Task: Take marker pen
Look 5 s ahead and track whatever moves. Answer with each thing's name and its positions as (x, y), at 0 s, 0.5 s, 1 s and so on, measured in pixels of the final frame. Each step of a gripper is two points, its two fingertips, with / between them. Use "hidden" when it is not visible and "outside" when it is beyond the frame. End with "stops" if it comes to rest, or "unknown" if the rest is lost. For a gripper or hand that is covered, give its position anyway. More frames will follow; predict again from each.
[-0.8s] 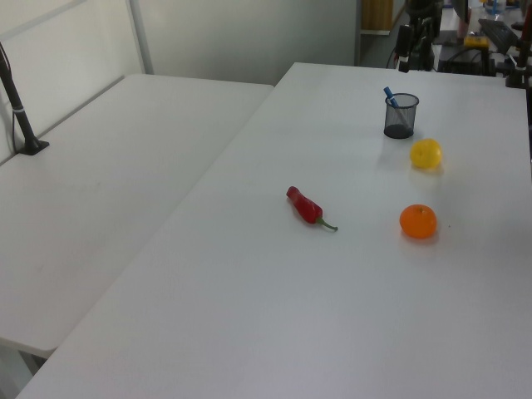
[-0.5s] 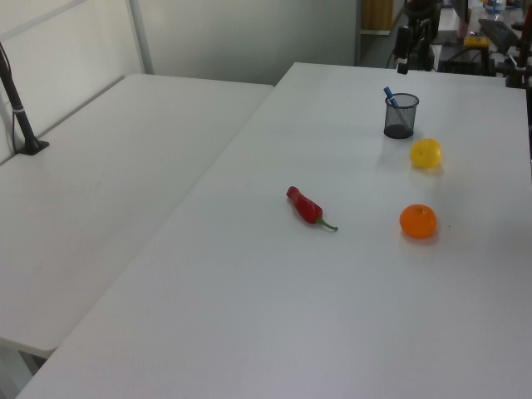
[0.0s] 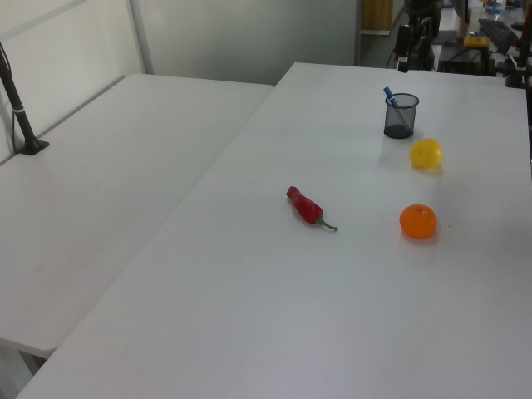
blue and white marker pen: (398, 110) (398, 110) (398, 110) (398, 110) (398, 110) (398, 110) (399, 110) (398, 109) (393, 99) (385, 70) (382, 78)
gripper: (421, 60)/(403, 72) (421, 56)/(402, 68) (413, 43)/(394, 53) (408, 45)/(389, 56) (404, 62)/(386, 74) (397, 80)/(383, 90) (394, 91)/(384, 98) (388, 92)/(385, 94) (384, 81)/(381, 83) (379, 47)/(375, 49) (374, 47)/(370, 48)

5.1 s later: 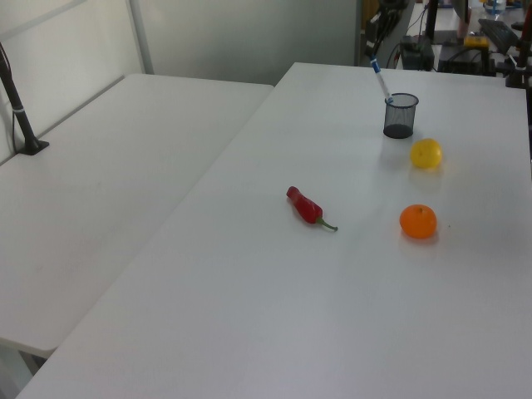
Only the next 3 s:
blue and white marker pen: (382, 80) (375, 118) (374, 160) (372, 187) (370, 199) stops
gripper: (371, 54)/(368, 55) (360, 92)/(357, 93) (352, 141)/(350, 144) (354, 171)/(351, 174) (359, 174)/(353, 185) (359, 161)/(349, 179) (372, 106)/(358, 121)

